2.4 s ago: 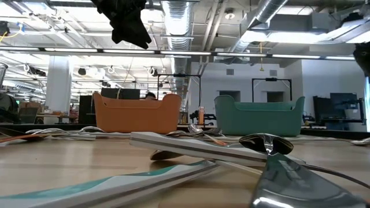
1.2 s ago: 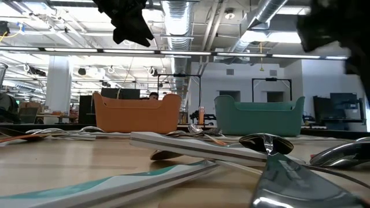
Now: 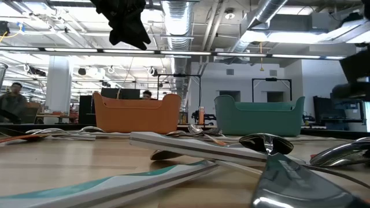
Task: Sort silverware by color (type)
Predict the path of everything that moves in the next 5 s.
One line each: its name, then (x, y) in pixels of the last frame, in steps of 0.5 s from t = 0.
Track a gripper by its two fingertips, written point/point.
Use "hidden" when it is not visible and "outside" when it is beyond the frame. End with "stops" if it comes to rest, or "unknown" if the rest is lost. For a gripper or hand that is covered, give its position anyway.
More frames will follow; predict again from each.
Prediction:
metal utensil: (365, 142) hidden hidden (256, 21) (252, 39) (249, 58) hidden hidden hidden hidden hidden
large shiny metal spoon: (347, 154) (345, 152) (354, 157) stops
robot's left gripper: (146, 49)/(149, 44) (146, 49)/(150, 43) (156, 38)/(160, 32) (165, 24)/(169, 15) (162, 28)/(167, 20) (148, 39)/(154, 36) (141, 43)/(147, 41) (156, 35)/(160, 30) (161, 22)/(167, 13) (154, 18)/(160, 7) (152, 20)/(157, 10)
robot's right gripper: outside outside outside (281, 20)/(281, 22) (233, 18)/(233, 20) (246, 79)/(247, 79) (263, 108)/(264, 107) (247, 82)/(254, 88) (282, 71)/(284, 81) (332, 115)/(325, 118) (340, 149)/(330, 146)

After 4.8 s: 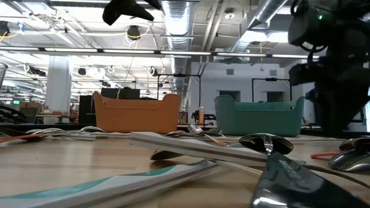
paper-wrapped wooden chopsticks: (324, 140) (312, 129) (272, 75) (235, 14) (223, 11) (213, 20) (123, 38) hidden hidden hidden hidden
robot's left gripper: (154, 18)/(160, 8) (149, 24)/(155, 14) (161, 7)/outside outside outside outside (143, 22)/(143, 21) (26, 26)/(27, 25) outside outside outside/(7, 4)
robot's right gripper: (335, 135)/(326, 135) (332, 149)/(331, 149) (239, 54)/(239, 55) outside outside (209, 3)/(209, 7) (219, 46)/(223, 55) (229, 59)/(233, 68) (228, 91)/(234, 97) (231, 123)/(239, 127) (217, 124)/(225, 130)

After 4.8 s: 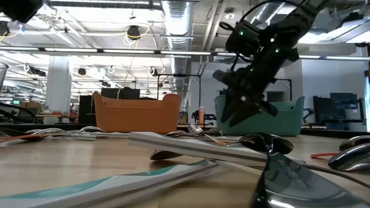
metal spoon: (205, 131) (205, 131) (205, 131) (205, 131) (205, 131) (205, 131) (206, 130) (212, 126) (232, 110) (251, 93) (264, 88)
robot's left gripper: outside (33, 21)/(43, 2) (94, 37)/(99, 23) (123, 34)/(126, 21) (127, 35)/(132, 22) (129, 38)/(134, 26) (129, 39)/(134, 27) (130, 40)/(135, 29) (132, 44)/(137, 34) stops
robot's right gripper: (222, 121)/(230, 126) (218, 116)/(225, 122) (274, 101)/(283, 106) (216, 118)/(225, 124) (216, 124)/(224, 129) (216, 125)/(223, 130) (213, 137)/(220, 141) (212, 99)/(212, 99) (232, 49)/(232, 50) (249, 48)/(249, 48) (257, 78)/(258, 78)

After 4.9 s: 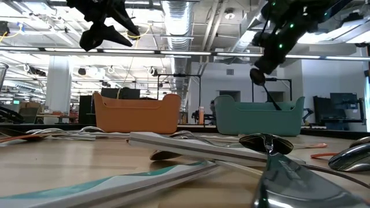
robot's left gripper: (132, 45)/(138, 35) (132, 45)/(137, 35) (144, 40)/(148, 30) (169, 10)/outside (166, 1)/outside (132, 25)/(136, 14) (123, 35)/(127, 26) (124, 40)/(129, 31) (126, 37)/(131, 28) (129, 34)/(134, 25) (128, 38)/(133, 29)
robot's right gripper: (259, 73)/(259, 73) (253, 85)/(256, 83) (234, 62)/(242, 71) (240, 45)/(245, 57) (233, 81)/(240, 89) (201, 116)/(209, 117) (206, 138)/(215, 138) (213, 139)/(214, 139) (186, 60)/(186, 60) (194, 87)/(200, 91) (201, 125)/(207, 126)

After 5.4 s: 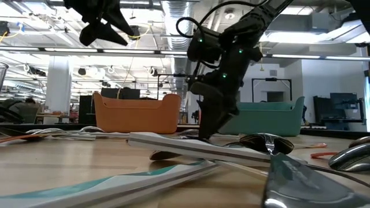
paper-wrapped wooden chopsticks: (207, 136) (207, 113) (202, 63) (194, 8) (194, 8) hidden hidden hidden hidden hidden hidden
robot's left gripper: (128, 44)/(133, 36) (128, 47)/(133, 39) (133, 39)/(138, 30) outside outside outside outside outside outside outside (89, 51)/(96, 44)
robot's right gripper: (201, 139)/(206, 140) (206, 141)/(207, 141) (178, 47)/(178, 47) outside outside outside outside outside/(175, 3) (178, 2)/(178, 13) (180, 9)/(180, 19) (185, 19)/(186, 29)

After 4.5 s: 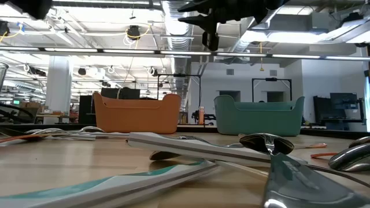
metal fork: (74, 132) (74, 132) (74, 132) (71, 132) (69, 132) (69, 132) (68, 132) (71, 129) (96, 109) (146, 66) (178, 36)
red-wrapped chopsticks: (28, 137) (28, 137) (28, 137) (28, 137) (33, 136) (38, 135) (39, 135) (42, 135) (65, 137) (95, 139) (95, 139)
metal fork: (101, 132) (101, 132) (101, 132) (101, 132) (101, 132) (101, 132) (101, 132) (104, 131) (116, 123) (119, 121) (108, 135)
robot's left gripper: outside (89, 51)/(96, 44) (81, 115)/(88, 115) (77, 136)/(83, 136) (88, 125)/(96, 124) (90, 126)/(97, 125) (66, 126)/(74, 126) (64, 139)/(69, 140) (115, 107)/(116, 107) (152, 69)/(153, 69) (187, 18)/(187, 17)
robot's right gripper: (180, 9)/(180, 19) (185, 19)/(186, 29) (209, 26)/(210, 35) (226, 42)/(227, 49) (226, 42)/(227, 49) (227, 42)/(227, 48) (227, 41)/(227, 48) (228, 42)/(229, 49) (225, 47)/(226, 53) (221, 45)/(222, 51) (196, 24)/(199, 33)

